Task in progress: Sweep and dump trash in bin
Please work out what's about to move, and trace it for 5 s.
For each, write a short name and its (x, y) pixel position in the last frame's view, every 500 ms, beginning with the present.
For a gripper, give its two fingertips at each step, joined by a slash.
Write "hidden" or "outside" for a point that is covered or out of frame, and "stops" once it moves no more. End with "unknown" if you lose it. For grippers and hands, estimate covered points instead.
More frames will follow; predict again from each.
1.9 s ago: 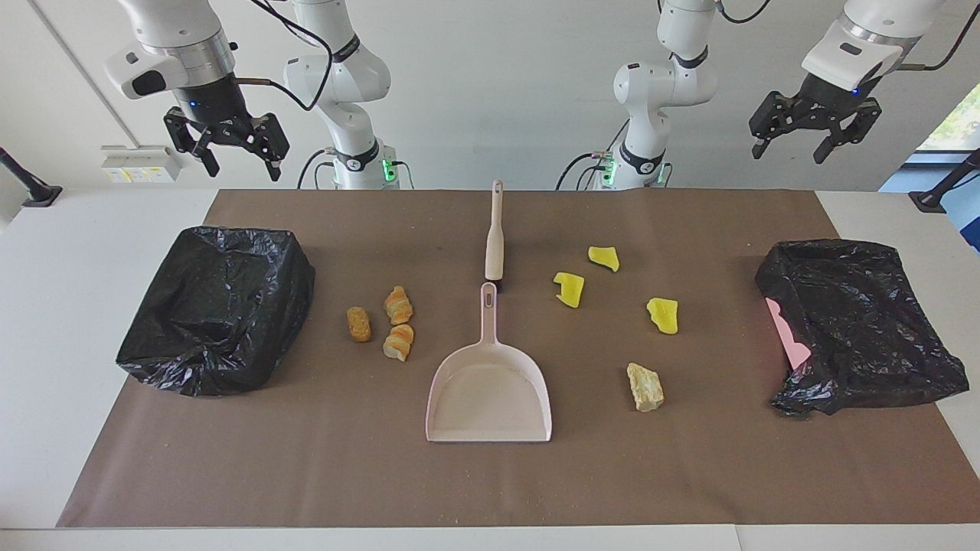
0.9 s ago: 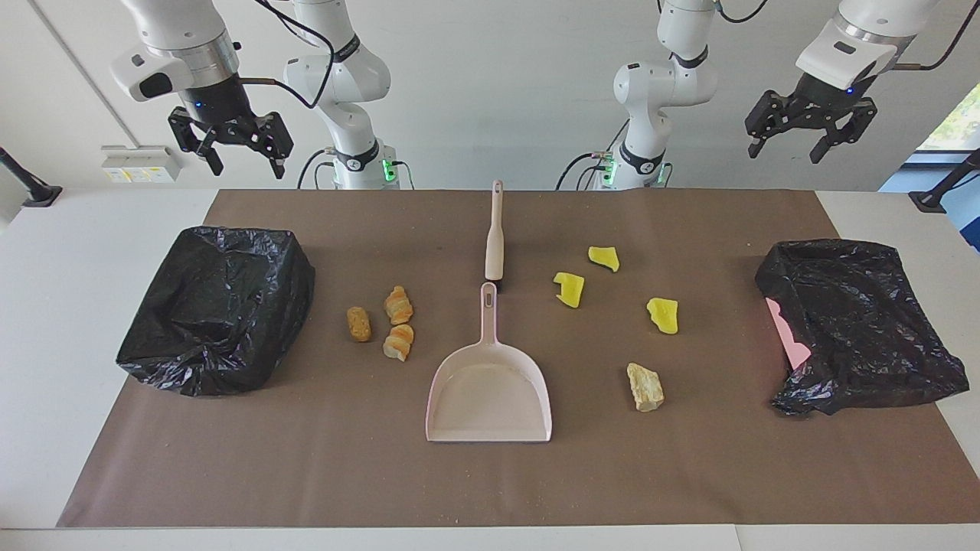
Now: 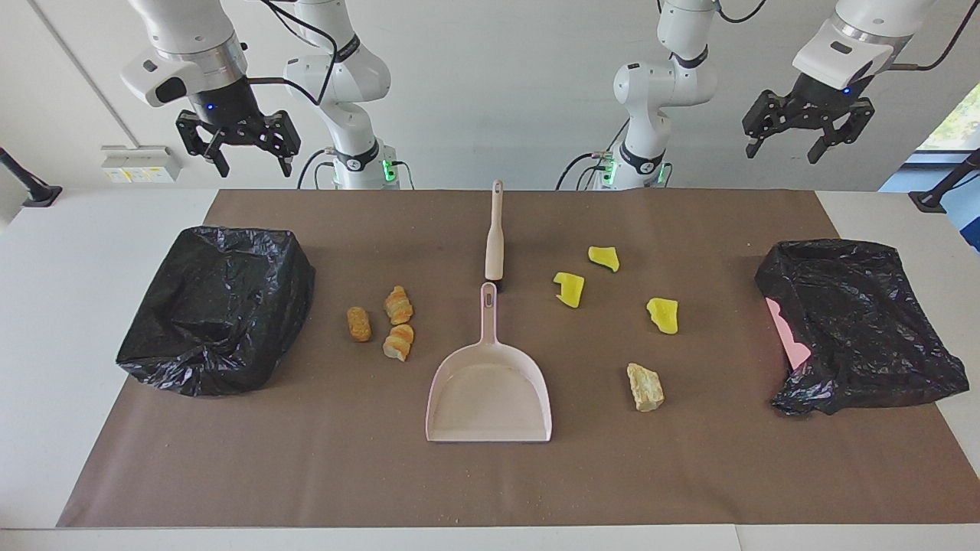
beige hand brush: (495, 239) (495, 239) (495, 239) (495, 239) (495, 239) (495, 239) (495, 239) (495, 240) (498, 244) (531, 259) (579, 280)
notched yellow sponge piece: (570, 288) (570, 288) (570, 288) (570, 288) (570, 288) (570, 288) (570, 288) (570, 288) (570, 288) (570, 288) (601, 302)
robot's left gripper: (754, 154)/(812, 158) (748, 154)/(806, 159) (719, 153)/(776, 161) (633, 164)/(685, 171) (536, 182)/(581, 186) (490, 187)/(528, 192) (480, 199)/(515, 204) (487, 207)/(512, 211) (495, 211)/(505, 212) (526, 220)/(536, 221) (572, 239)/(583, 239)

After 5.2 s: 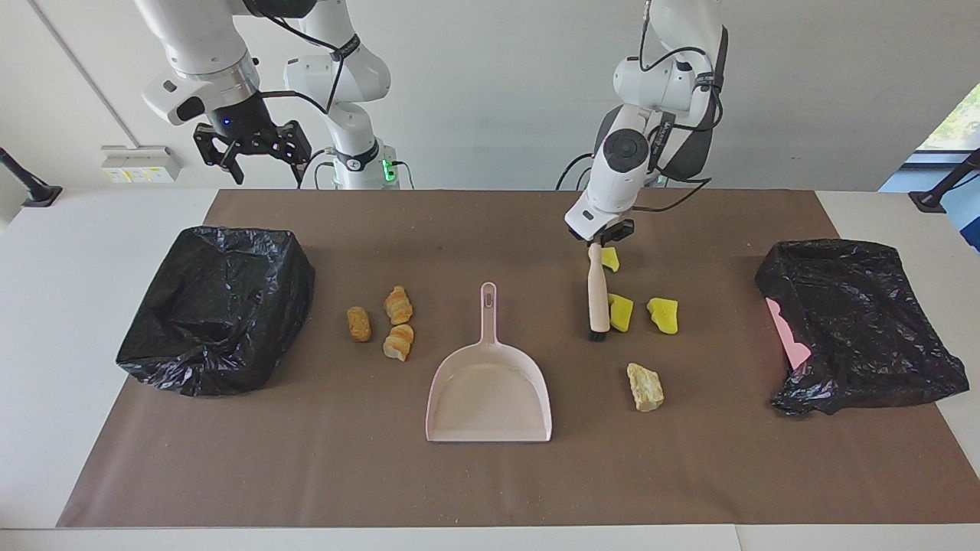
beige hand brush: (597, 289) (626, 280) (634, 253) (610, 227) (589, 209) (591, 215) (620, 242) (639, 257) (672, 256) (669, 256) (641, 266)
pink dustpan: (488, 383) (488, 383) (488, 383) (488, 383) (488, 383) (490, 384) (488, 382) (487, 361) (497, 292) (500, 294) (500, 286)
yellow sponge piece: (603, 257) (603, 257) (603, 257) (603, 257) (603, 257) (603, 257) (622, 271) (618, 301) (626, 280) (626, 280) (615, 282)
robot's left gripper: (589, 245)/(600, 245) (617, 235)/(629, 235) (623, 214)/(634, 213) (610, 178)/(621, 180) (602, 164)/(611, 169) (606, 176)/(615, 181) (633, 208)/(642, 213) (644, 215)/(654, 220) (646, 213)/(655, 210) (639, 226)/(647, 221) (615, 234)/(625, 232)
robot's right gripper: (244, 181)/(299, 179) (331, 250)/(382, 246) (417, 308)/(464, 308) (459, 317)/(503, 315) (458, 316)/(501, 313) (469, 318)/(494, 316) (472, 319)/(487, 317) (429, 303)/(442, 295) (431, 257)/(438, 246) (441, 276)/(446, 265) (437, 266)/(441, 255)

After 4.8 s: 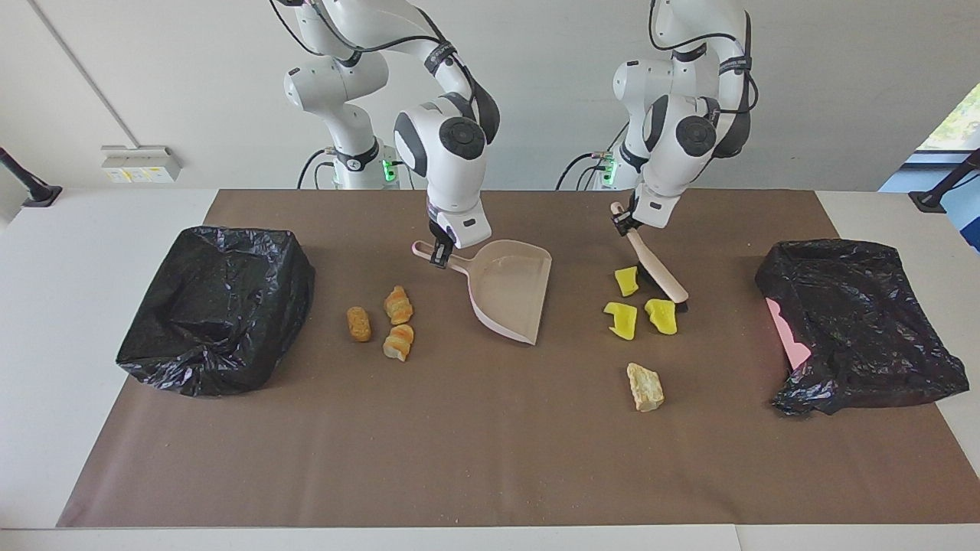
beige hand brush: (655, 263) (616, 270) (574, 270) (560, 271) (618, 303) (681, 353) (685, 375) (662, 368) (611, 332) (565, 300) (549, 289)
notched yellow sponge piece: (620, 320) (599, 341) (586, 355) (586, 358) (586, 358) (586, 358) (586, 358) (585, 357) (559, 334) (519, 305) (505, 311)
yellow sponge piece: (626, 280) (594, 286) (550, 282) (511, 271) (511, 271) (511, 271) (511, 271) (511, 271) (510, 270) (503, 266) (498, 266)
yellow sponge piece: (661, 315) (620, 326) (587, 329) (573, 324) (573, 324) (573, 324) (573, 324) (573, 324) (545, 296) (521, 277) (507, 282)
pale bread chunk: (645, 387) (645, 387) (645, 387) (645, 387) (645, 387) (645, 387) (645, 387) (627, 371) (587, 329) (544, 298) (527, 297)
robot's left gripper: (622, 234)/(631, 231) (603, 234)/(612, 233) (557, 234)/(567, 235) (535, 215)/(545, 217) (614, 260)/(625, 262) (689, 317)/(701, 320) (708, 336)/(720, 341) (686, 322)/(697, 328) (639, 293)/(648, 299) (584, 258)/(593, 264) (555, 245)/(566, 248)

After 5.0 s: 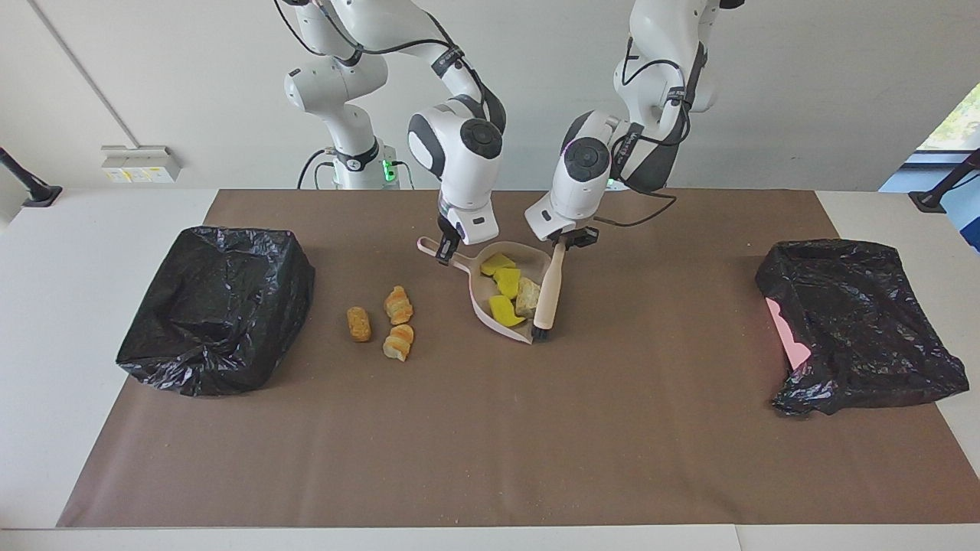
beige hand brush: (548, 289) (566, 285) (576, 280) (556, 262) (536, 238) (519, 216) (512, 210) stops
pink dustpan: (501, 286) (501, 286) (490, 285) (445, 280) (360, 273) (245, 258) (179, 251) (164, 260) (155, 264) (145, 261) (147, 243)
notched yellow sponge piece: (505, 311) (505, 311) (493, 310) (444, 306) (352, 302) (231, 289) (171, 281) (180, 290) (205, 295) (219, 292) (216, 295)
yellow sponge piece: (498, 266) (498, 266) (487, 264) (443, 255) (363, 247) (255, 233) (187, 228) (171, 238) (178, 244) (192, 247) (189, 263)
yellow sponge piece: (507, 282) (507, 282) (496, 280) (453, 274) (370, 267) (257, 254) (193, 247) (186, 256) (202, 262) (218, 263) (217, 267)
pale bread chunk: (527, 297) (530, 298) (519, 298) (474, 294) (387, 289) (270, 276) (210, 267) (226, 277) (254, 286) stops
robot's left gripper: (556, 246)/(566, 248) (560, 242)/(571, 242) (567, 242)/(577, 241) (556, 237)/(566, 235) (517, 198)/(527, 198) (509, 183)/(518, 183) (497, 176)/(506, 176) (496, 177)/(506, 177) (503, 192)/(531, 192) (571, 227)/(615, 229) (638, 218)/(689, 221)
robot's right gripper: (444, 263)/(449, 253) (444, 263)/(449, 253) (444, 263)/(449, 253) (402, 253)/(408, 243) (285, 233)/(296, 223) (168, 218)/(183, 208) (84, 216)/(98, 205) (71, 235)/(81, 223) (69, 248)/(74, 234) (57, 251)/(56, 236) (28, 225)/(27, 210)

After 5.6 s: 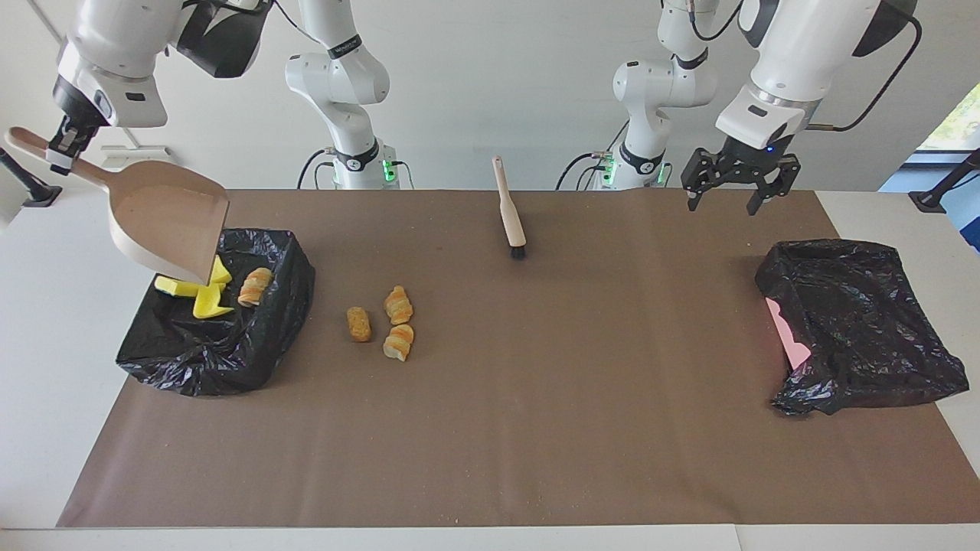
pink dustpan: (155, 213) (255, 249) (342, 286) (425, 331) (497, 361) (530, 372) stops
robot's left gripper: (693, 208)/(748, 211) (747, 185)/(805, 189) (750, 177)/(809, 182) (748, 175)/(807, 180) (745, 173)/(804, 178) (742, 168)/(800, 173) (741, 168)/(799, 173) (744, 171)/(803, 176) (711, 200)/(769, 207) (595, 265)/(646, 269) (520, 302)/(564, 303)
robot's right gripper: (58, 171)/(66, 158) (174, 190)/(189, 182) (300, 220)/(317, 216) (410, 257)/(426, 256) (484, 299)/(499, 298) (527, 308)/(541, 307) (514, 308)/(543, 306) (496, 261)/(540, 259) (489, 194)/(527, 191) (484, 185)/(517, 180) (481, 184)/(515, 179)

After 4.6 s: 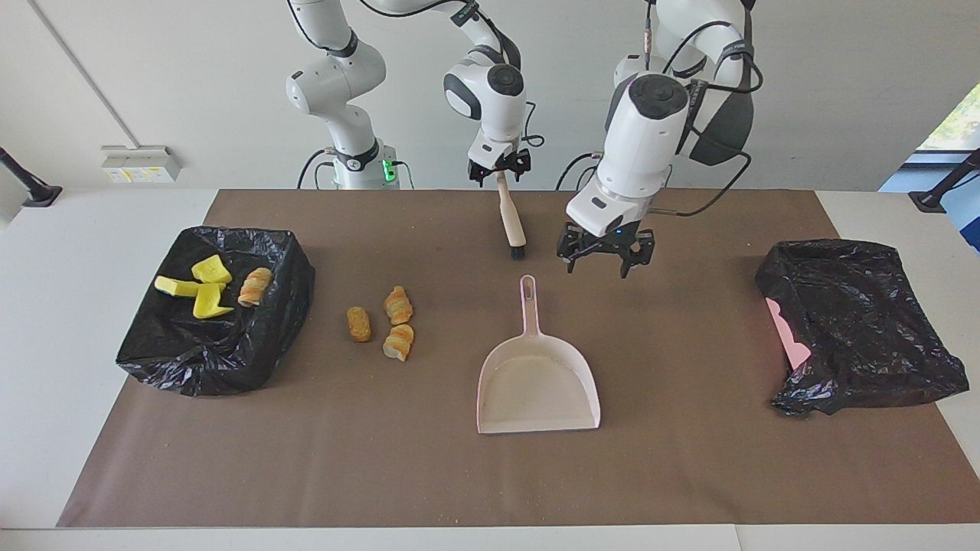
beige hand brush: (511, 213) (511, 213) (509, 213) (487, 210) (441, 201) (353, 234) (317, 290) (335, 312) (396, 306) (456, 292) (485, 280)
pink dustpan: (537, 373) (537, 373) (537, 373) (538, 373) (539, 373) (539, 365) (534, 330) (519, 319) (516, 305) stops
oval brown nugget: (358, 323) (358, 323) (358, 323) (358, 323) (358, 323) (358, 323) (358, 323) (358, 323) (418, 316) (478, 308) (507, 305)
golden pastry piece: (398, 305) (398, 305) (398, 305) (398, 305) (398, 305) (398, 305) (398, 305) (398, 305) (428, 291) (448, 280) (447, 280)
striped croissant piece: (398, 341) (398, 341) (398, 341) (398, 341) (398, 341) (398, 341) (398, 341) (398, 341) (435, 345) (475, 343) (493, 337)
robot's left gripper: (573, 271)/(622, 275) (520, 306)/(563, 307) (513, 309)/(554, 308) (517, 309)/(551, 309) (527, 313)/(541, 313) (555, 295)/(569, 298) (584, 278)/(594, 287) (576, 280)/(582, 290) (571, 270)/(576, 280) stops
robot's right gripper: (482, 185)/(516, 180) (482, 184)/(515, 179) (492, 185)/(504, 184) (488, 176)/(498, 175) (436, 159)/(447, 159) (351, 192)/(363, 193) (318, 241)/(330, 242) (336, 267)/(347, 268) (390, 265)/(402, 265) (456, 245)/(467, 243) (474, 228)/(485, 225)

